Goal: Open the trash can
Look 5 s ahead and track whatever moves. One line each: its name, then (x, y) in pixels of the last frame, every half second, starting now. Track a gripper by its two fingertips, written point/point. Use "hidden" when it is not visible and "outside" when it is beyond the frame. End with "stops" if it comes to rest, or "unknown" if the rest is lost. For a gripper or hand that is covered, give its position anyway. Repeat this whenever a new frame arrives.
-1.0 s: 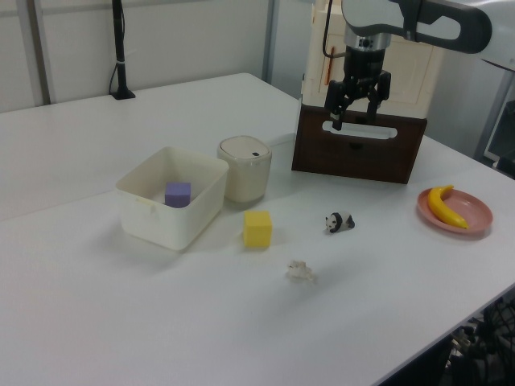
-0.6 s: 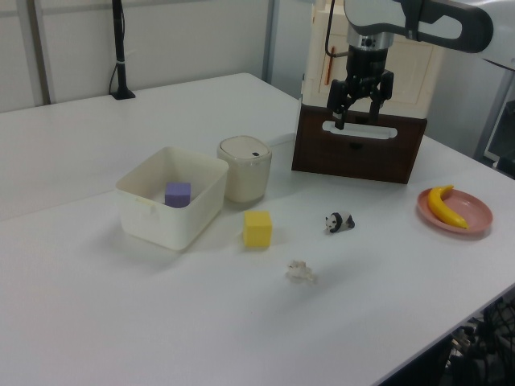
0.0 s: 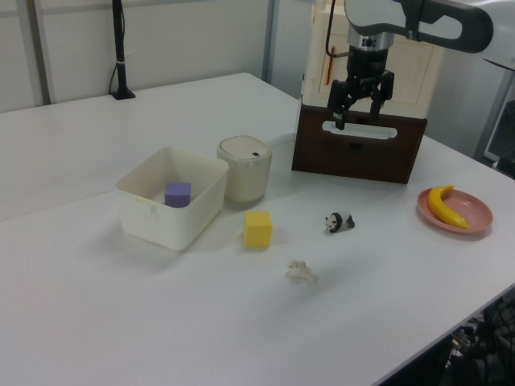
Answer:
cream trash can lid: (244, 147) (244, 147) (244, 147) (244, 147) (244, 147) (244, 147) (244, 147) (244, 147) (243, 144) (237, 124) (237, 124)
gripper: (372, 120)/(341, 128) (370, 123)/(340, 131) (358, 131)/(344, 137) (346, 134)/(346, 135) (316, 131)/(316, 131) (286, 130)/(286, 130) (258, 140)/(258, 140) (253, 147)/(253, 147) (253, 149)/(253, 149) (266, 136)/(265, 136) (299, 134)/(299, 134)

